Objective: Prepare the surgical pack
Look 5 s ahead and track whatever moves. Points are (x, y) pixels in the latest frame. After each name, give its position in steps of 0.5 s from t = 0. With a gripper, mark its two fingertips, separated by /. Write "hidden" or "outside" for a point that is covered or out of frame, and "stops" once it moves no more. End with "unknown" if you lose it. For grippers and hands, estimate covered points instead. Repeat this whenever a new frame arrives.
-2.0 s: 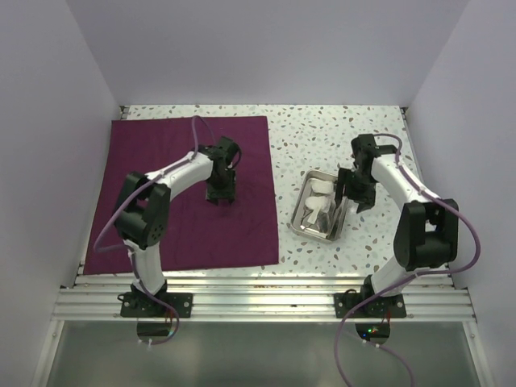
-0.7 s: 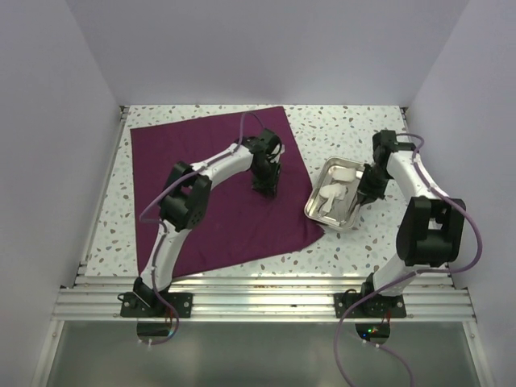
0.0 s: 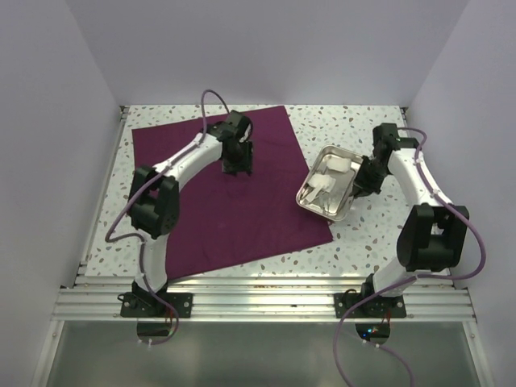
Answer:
purple cloth drape: (225, 192) (225, 192) (225, 192) (225, 192) (225, 192) (232, 190) (251, 193) (257, 196) stops
steel tray with gauze and instruments: (331, 183) (268, 177) (250, 182) (232, 187) (228, 189) (232, 187) (248, 188) (254, 189) stops
robot's left gripper: (238, 174)/(250, 174) (190, 173)/(204, 169) (180, 182)/(194, 177) (176, 185)/(190, 180) (175, 184)/(176, 184) (189, 189)/(189, 189) (220, 168)/(220, 168) (207, 162)/(211, 161) (175, 172)/(182, 170) (195, 205)/(195, 205) (195, 202)/(195, 202)
robot's right gripper: (351, 196)/(352, 196) (287, 190)/(288, 190) (251, 196)/(252, 196) (238, 193)/(253, 202) (274, 152)/(279, 153) (285, 174)/(285, 174) (311, 212)/(311, 212) (310, 196)/(318, 199) (306, 205)/(326, 210) (312, 209)/(314, 209) (306, 213)/(308, 213)

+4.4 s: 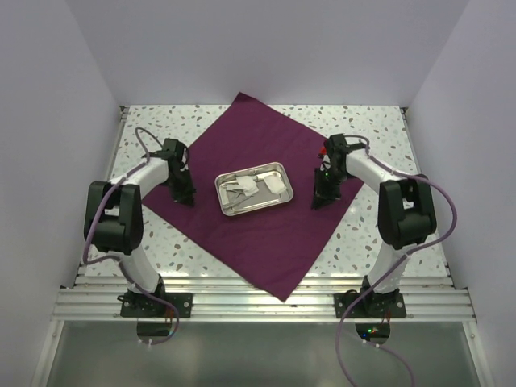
robot's left gripper: (194, 204)/(194, 204) (195, 202)/(195, 202) (194, 199)/(194, 199) (185, 196)/(185, 196) (165, 188)/(169, 186) (172, 204)/(177, 202) (198, 198)/(198, 198) (218, 187)/(218, 187) (213, 188)/(213, 188) stops
robot's right gripper: (312, 207)/(315, 208) (307, 214)/(309, 215) (303, 210)/(307, 211) (305, 217)/(310, 219) (301, 180)/(317, 184) (305, 247)/(329, 254) (307, 200)/(307, 200) (308, 211)/(308, 211) (308, 207)/(308, 207) (303, 185)/(303, 185) (298, 190)/(298, 190)

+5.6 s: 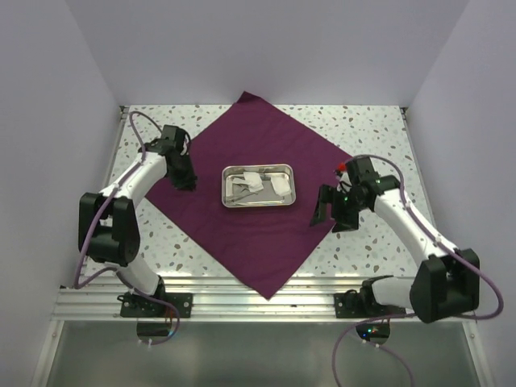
purple cloth drape: (256, 192) (256, 192) (256, 192) (256, 192) (256, 192) (254, 182) (252, 168) (252, 164) stops
robot's left gripper: (194, 189)/(195, 188) (197, 187)/(198, 186) (198, 187)/(199, 187) (198, 187)/(199, 187) (198, 187)/(199, 187) (196, 187)/(198, 187) (190, 183)/(191, 182) (185, 183)/(187, 183) (186, 185)/(187, 184) stops
robot's right gripper: (311, 224)/(332, 230) (297, 269)/(314, 279) (288, 270)/(304, 281) (278, 277)/(290, 284) (269, 278)/(278, 283) (259, 248)/(260, 248) (253, 185)/(253, 186) (255, 165)/(255, 165) (259, 151)/(259, 151) (258, 147)/(261, 151) (252, 133)/(256, 141)

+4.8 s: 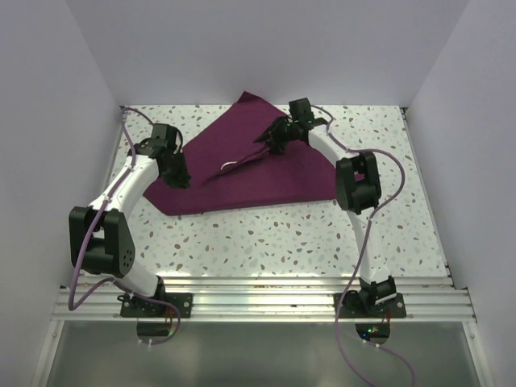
robot's left gripper: (188, 186)/(189, 186) (188, 187)/(190, 186) (190, 189)/(191, 189) (167, 189)/(177, 183) (169, 191)/(174, 187) (179, 178)/(185, 174) (197, 168)/(204, 165) (197, 170)/(204, 166) (181, 171)/(189, 167) (167, 172)/(175, 168) (158, 175)/(168, 170)
robot's right gripper: (255, 142)/(259, 148) (255, 128)/(260, 136) (247, 142)/(249, 144) (253, 158)/(253, 158) (262, 155)/(262, 155) (275, 127)/(289, 135) (261, 144)/(273, 149) (262, 155)/(272, 157) (263, 155)/(263, 155) (271, 153)/(271, 153) (273, 151)/(273, 151)

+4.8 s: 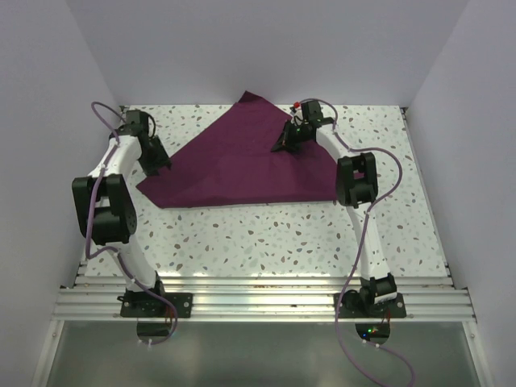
purple cloth drape: (254, 160) (254, 160) (254, 160) (256, 159) (263, 158) (279, 157) (284, 156) stops
robot's left gripper: (161, 173)/(170, 169) (143, 182)/(154, 175) (141, 196)/(151, 188) (155, 188)/(155, 188) (173, 145)/(173, 145) (250, 145)/(250, 145) (273, 149)/(273, 149) (280, 155)/(280, 155) (283, 160)/(283, 160) (283, 168)/(287, 167) (271, 164)/(279, 163)
robot's right gripper: (273, 151)/(273, 151) (273, 151)/(273, 151) (272, 151)/(272, 151) (272, 151)/(272, 151) (271, 151)/(271, 151) (271, 151)/(271, 151) (271, 151)/(271, 151) (271, 151)/(271, 151) (269, 147)/(273, 150) (294, 123)/(300, 130) (307, 120)/(314, 127)

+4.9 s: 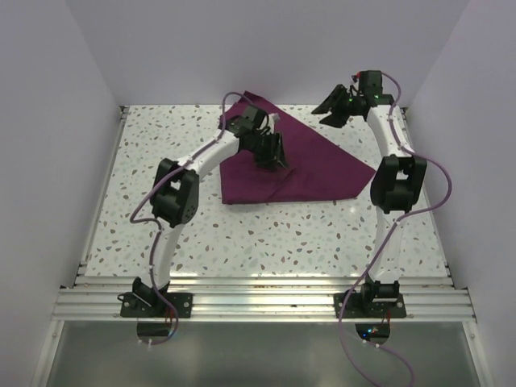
purple cloth drape: (285, 156) (285, 156) (285, 156) (285, 156) (285, 156) (285, 156) (283, 156) (269, 153) (258, 153) (250, 153) (248, 153)
robot's left gripper: (278, 169)/(287, 167) (248, 186)/(248, 186) (236, 198)/(236, 198) (236, 181)/(240, 181) (238, 182)/(241, 182) (240, 184)/(244, 183) (249, 173)/(252, 173) (230, 165)/(232, 164) (201, 185)/(204, 184) stops
robot's right gripper: (312, 114)/(319, 122) (284, 158)/(288, 161) (287, 168)/(290, 170) (349, 157)/(367, 169) (362, 172)/(380, 181) (363, 167)/(374, 172) (364, 164)/(365, 165) (315, 121)/(316, 122) (235, 139)/(236, 139) (229, 154)/(230, 154) (219, 147)/(220, 147)

